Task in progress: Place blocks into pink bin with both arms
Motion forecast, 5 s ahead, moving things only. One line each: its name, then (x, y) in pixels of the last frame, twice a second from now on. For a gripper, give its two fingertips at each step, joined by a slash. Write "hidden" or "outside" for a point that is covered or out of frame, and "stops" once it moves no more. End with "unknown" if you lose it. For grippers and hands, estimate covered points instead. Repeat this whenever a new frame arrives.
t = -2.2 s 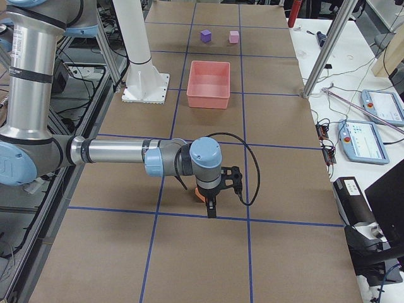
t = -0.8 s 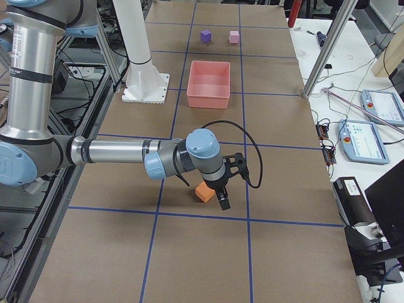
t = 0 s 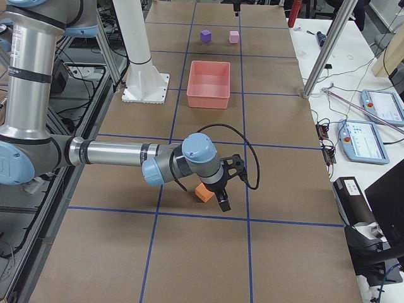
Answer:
pink block: (234, 37) (234, 37) (234, 37) (235, 37) (237, 35) (234, 40) (227, 51) (224, 62) (221, 73) (220, 78) (220, 78)
robot's left gripper: (238, 14)/(236, 18) (236, 30)/(235, 36) (234, 34)/(234, 41) (234, 37)/(233, 42) (236, 36)/(236, 40) (237, 34)/(237, 38) (224, 55)/(223, 59) (216, 63)/(215, 68) (222, 44)/(218, 53) (228, 38)/(223, 46) (229, 38)/(224, 46)
robot's right gripper: (221, 186)/(228, 207) (220, 187)/(227, 209) (220, 188)/(227, 209) (220, 188)/(227, 209) (220, 188)/(226, 210) (220, 186)/(225, 207) (223, 179)/(227, 201) (225, 165)/(227, 186) (222, 152)/(226, 171) (214, 147)/(222, 162) (206, 146)/(215, 158)

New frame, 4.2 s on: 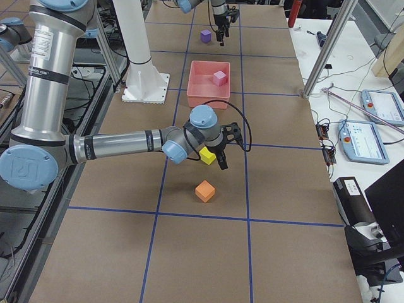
yellow block: (208, 155) (208, 155) (208, 155) (208, 154) (209, 152) (210, 150) (211, 122) (213, 93) (214, 78) (215, 83) (218, 85)
robot's left gripper: (226, 40)/(221, 48) (228, 37)/(223, 46) (229, 38)/(224, 46) (229, 38)/(224, 46) (229, 38)/(224, 46) (233, 32)/(228, 41) (239, 19)/(233, 26) (233, 20)/(226, 26) (228, 22)/(221, 27) (226, 23)/(219, 28) (219, 29)/(211, 32)
robot's right gripper: (220, 149)/(225, 166) (210, 146)/(219, 160) (203, 145)/(213, 157) (202, 149)/(212, 160) (206, 152)/(216, 162) (209, 147)/(215, 155) (214, 129)/(217, 138) (218, 93)/(217, 103) (213, 70)/(210, 78) (212, 66)/(206, 76) (215, 71)/(213, 82)

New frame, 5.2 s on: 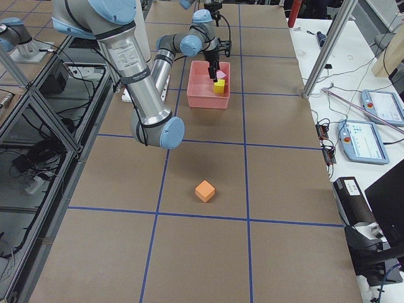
purple block: hidden hidden hidden hidden hidden (210, 39) (217, 40) (214, 55) (203, 76) stops
robot's left gripper: (216, 29)/(207, 33) (211, 32)/(202, 35) (207, 35)/(198, 38) (206, 36)/(198, 39) (206, 39)/(200, 41) (210, 40)/(204, 42) (218, 41)/(213, 44) (218, 47)/(213, 50) (215, 52)/(209, 57) stops
robot's right gripper: (218, 71)/(216, 82) (219, 73)/(218, 85) (220, 73)/(218, 85) (220, 74)/(218, 85) (225, 75)/(225, 88) (236, 96)/(240, 110) (232, 122)/(239, 137) (222, 149)/(230, 165) (211, 162)/(219, 179) (210, 172)/(220, 188) (205, 180)/(215, 195)

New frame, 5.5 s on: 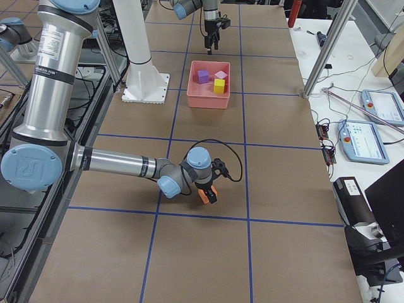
orange block: (208, 194) (210, 186) (212, 178) (217, 155) (224, 114) (226, 94) (221, 95) (217, 96) (214, 97) hidden hidden
robot's left gripper: (215, 52)/(209, 57) (215, 52)/(209, 57) (217, 50)/(211, 55) (229, 35)/(221, 40) (237, 15)/(229, 20) (237, 2)/(231, 7) outside/(232, 2) outside/(229, 1) outside outside/(224, 1) outside
robot's right gripper: (201, 185)/(211, 200) (201, 184)/(210, 199) (205, 181)/(211, 192) (218, 154)/(221, 166) (228, 111)/(228, 122) (223, 73)/(221, 81) (215, 63)/(211, 73) (221, 61)/(218, 72) (240, 76)/(242, 89) (254, 114)/(262, 130) (246, 159)/(255, 180)

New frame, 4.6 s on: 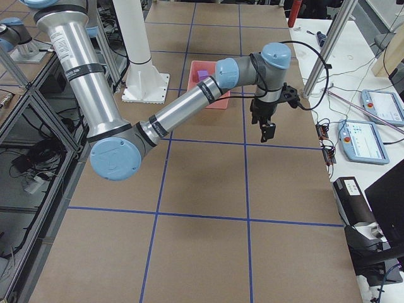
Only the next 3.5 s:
robot's left gripper: outside/(222, 1) outside stops
robot's right gripper: (254, 126)/(263, 143) (239, 173)/(247, 195) (220, 210)/(225, 234) (219, 215)/(220, 240) (217, 216)/(218, 241) stops

